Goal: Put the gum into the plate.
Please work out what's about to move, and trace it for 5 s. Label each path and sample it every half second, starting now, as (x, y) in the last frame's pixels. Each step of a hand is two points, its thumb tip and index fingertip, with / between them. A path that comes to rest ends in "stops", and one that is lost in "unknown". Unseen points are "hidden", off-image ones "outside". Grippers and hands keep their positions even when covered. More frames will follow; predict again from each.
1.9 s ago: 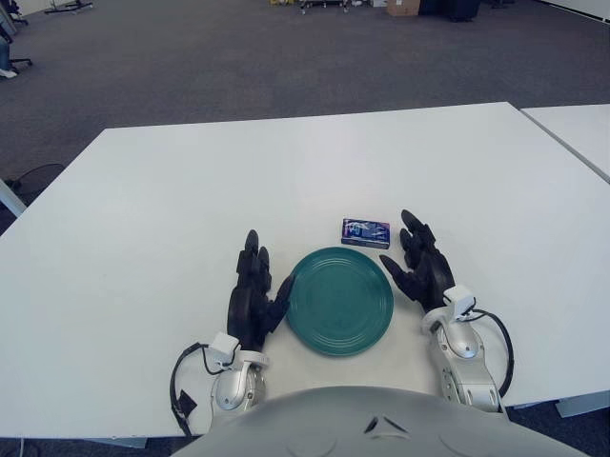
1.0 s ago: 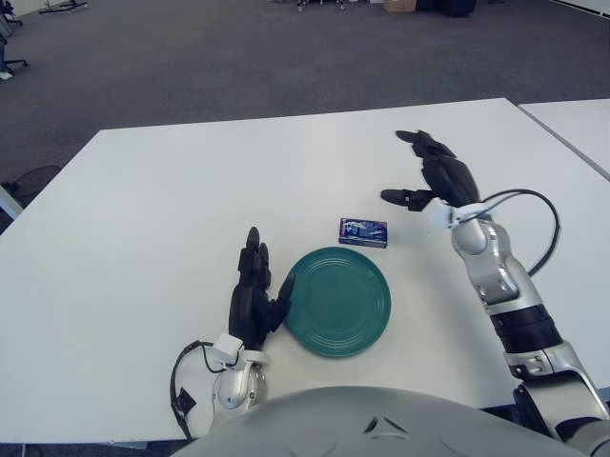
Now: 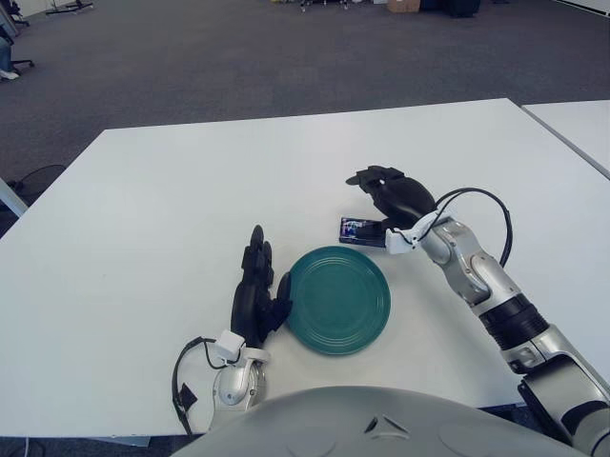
blue gum pack: (364, 232) (364, 232) (364, 232) (364, 232) (364, 232) (364, 232) (365, 232) (372, 232) (383, 235) (389, 241) (384, 227)
green plate: (338, 301) (338, 301) (355, 280) (364, 308) (366, 315) stops
right robot hand: (357, 231)/(347, 181) (359, 250)/(352, 202) (358, 252)/(354, 210) (355, 248)/(349, 207) (355, 248)/(348, 207) (355, 249)/(349, 207) (358, 250)/(353, 211) (368, 250)/(363, 219) (381, 252)/(373, 224) (389, 259)/(378, 229) (380, 244)/(375, 216)

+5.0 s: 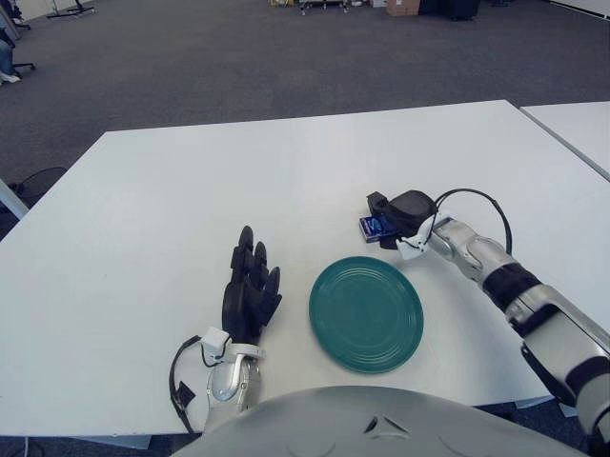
blue gum pack: (384, 227) (382, 167) (372, 189) (381, 235) (392, 274) (390, 305) (381, 318) (361, 315) (353, 313) stops
left robot hand: (277, 268)/(247, 227) (274, 267)/(246, 226) (266, 266)/(245, 226) (259, 264)/(243, 226) (249, 266)/(242, 225) (243, 267)/(244, 224) (240, 268)/(245, 224) (237, 270)/(246, 223) stops
right robot hand: (380, 244)/(375, 216) (376, 188)/(374, 154) (372, 211)/(361, 175) (389, 258)/(365, 220) (407, 298)/(374, 259) (410, 328)/(370, 290) (400, 338)/(359, 300) (372, 330)/(323, 280) (361, 325)/(306, 265) (363, 296)/(317, 236) (376, 256)/(346, 203)

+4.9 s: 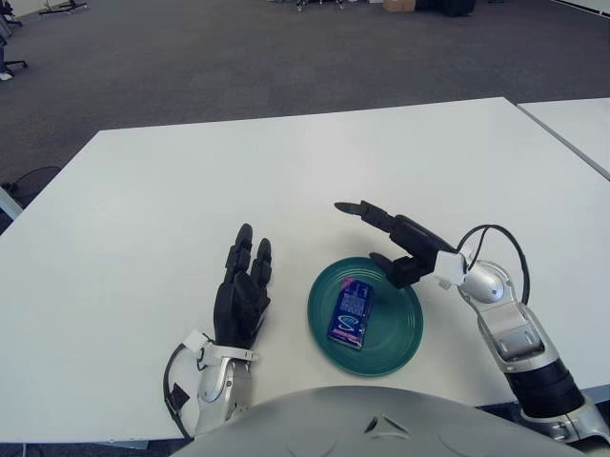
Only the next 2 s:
right robot hand: (371, 255)/(335, 205) (399, 262)/(387, 194) (420, 263)/(415, 197) (429, 262)/(431, 197) (421, 264)/(426, 197)

